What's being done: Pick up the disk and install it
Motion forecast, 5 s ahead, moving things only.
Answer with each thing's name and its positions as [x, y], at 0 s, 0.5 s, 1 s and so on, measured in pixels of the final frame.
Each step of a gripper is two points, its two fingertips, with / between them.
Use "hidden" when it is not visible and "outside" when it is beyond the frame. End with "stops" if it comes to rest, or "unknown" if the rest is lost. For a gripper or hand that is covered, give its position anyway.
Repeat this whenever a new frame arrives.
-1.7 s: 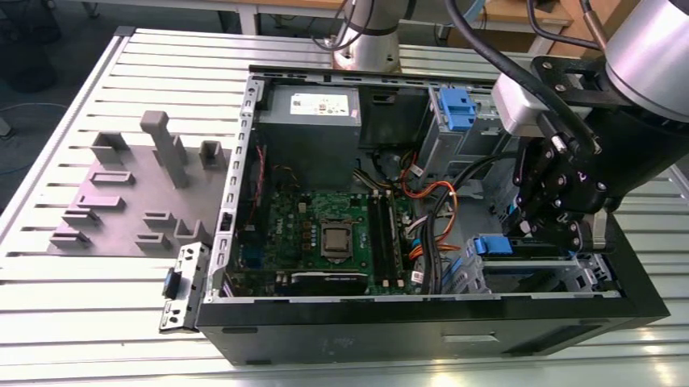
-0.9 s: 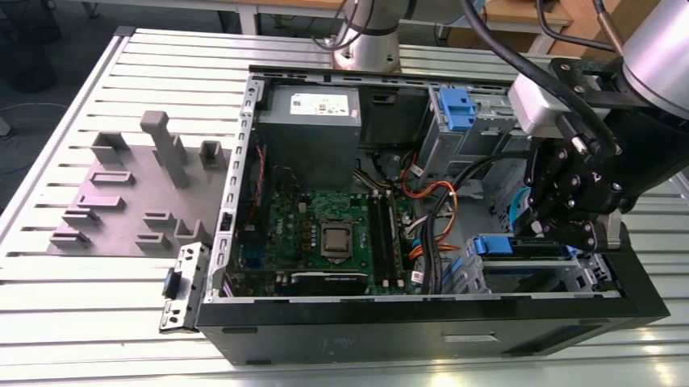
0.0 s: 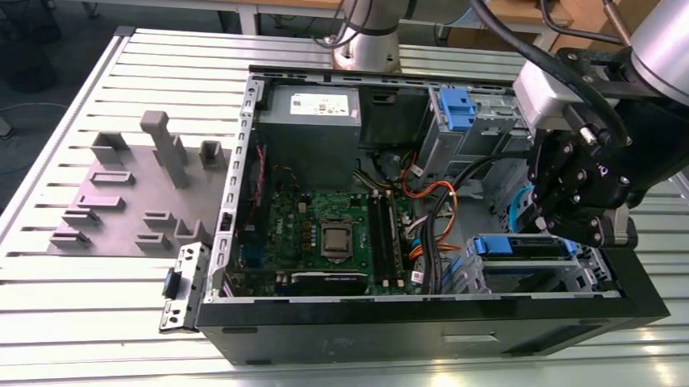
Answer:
gripper: [526, 228]/[526, 229] [527, 227]/[527, 228] [527, 227]/[528, 228] [528, 227]/[528, 228] [528, 227]/[528, 228] [530, 227]/[530, 228] [538, 227]/[539, 228] [549, 227]/[549, 228] stops

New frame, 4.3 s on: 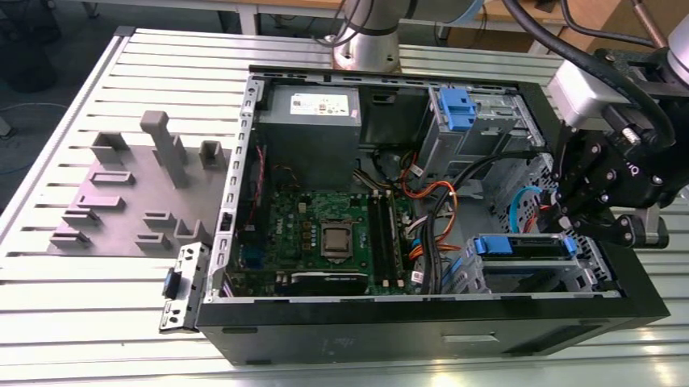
gripper: [549, 227]/[549, 228] [550, 227]/[550, 228] [559, 227]/[559, 228] [573, 227]/[574, 228] [586, 227]/[586, 227] [588, 224]/[588, 224] [586, 220]/[586, 220] [581, 215]/[582, 215] [577, 211]/[577, 211] stops

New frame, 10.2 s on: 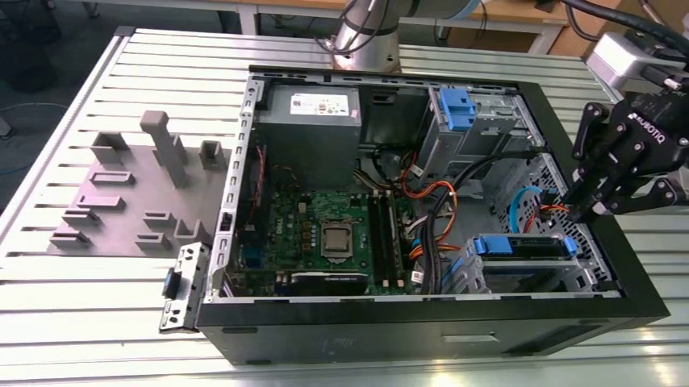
gripper: [573, 205]/[582, 219] [571, 201]/[581, 217] [569, 200]/[580, 216] [570, 203]/[578, 216] [574, 210]/[577, 215] [573, 210]/[576, 215] [571, 210]/[574, 215] [569, 214]/[572, 219] [562, 216]/[565, 221] [559, 218]/[562, 223] [554, 218]/[557, 223]

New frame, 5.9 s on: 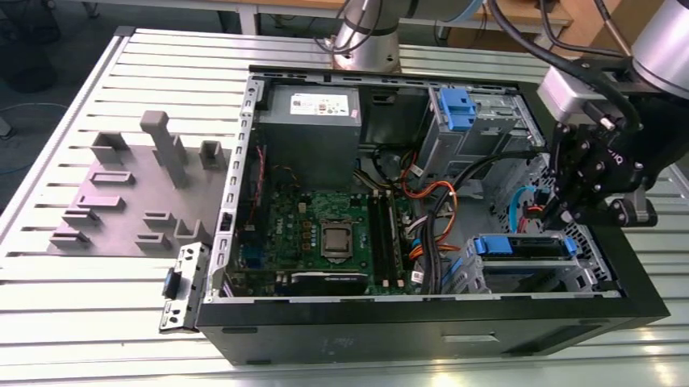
gripper: [552, 220]/[554, 225] [549, 221]/[552, 226] [549, 226]/[552, 231] [545, 226]/[547, 231] [545, 229]/[547, 234] [544, 231]/[546, 236] stops

